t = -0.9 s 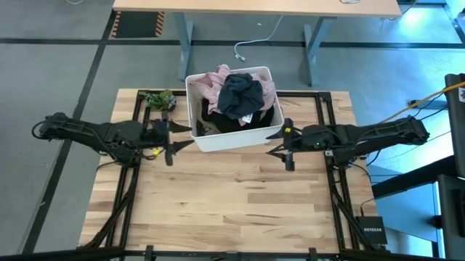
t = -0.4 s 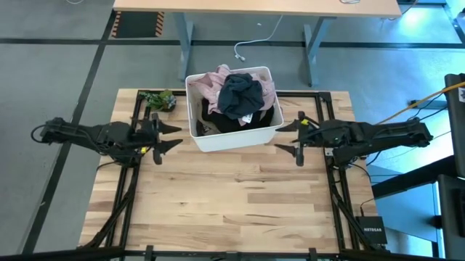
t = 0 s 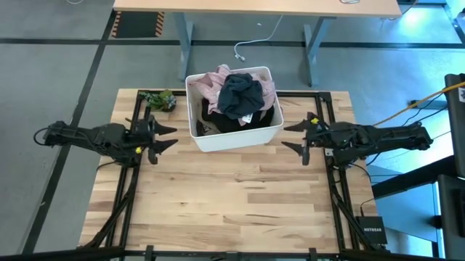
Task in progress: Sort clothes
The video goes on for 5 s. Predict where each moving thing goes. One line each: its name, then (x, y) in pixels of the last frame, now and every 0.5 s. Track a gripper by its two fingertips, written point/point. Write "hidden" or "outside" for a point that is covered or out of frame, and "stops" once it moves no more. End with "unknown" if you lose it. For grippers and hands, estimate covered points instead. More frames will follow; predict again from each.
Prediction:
robot's left gripper: (179, 131)/(180, 141) (176, 135)/(177, 143) (176, 144)/(176, 148) (177, 147)/(177, 147) (177, 146)/(177, 146) stops
robot's right gripper: (281, 143)/(283, 129) (288, 142)/(290, 129) (289, 142)/(291, 129) (287, 145)/(289, 133) (291, 141)/(291, 136) (299, 135)/(299, 134) (291, 141)/(291, 141) (288, 145)/(288, 145) stops

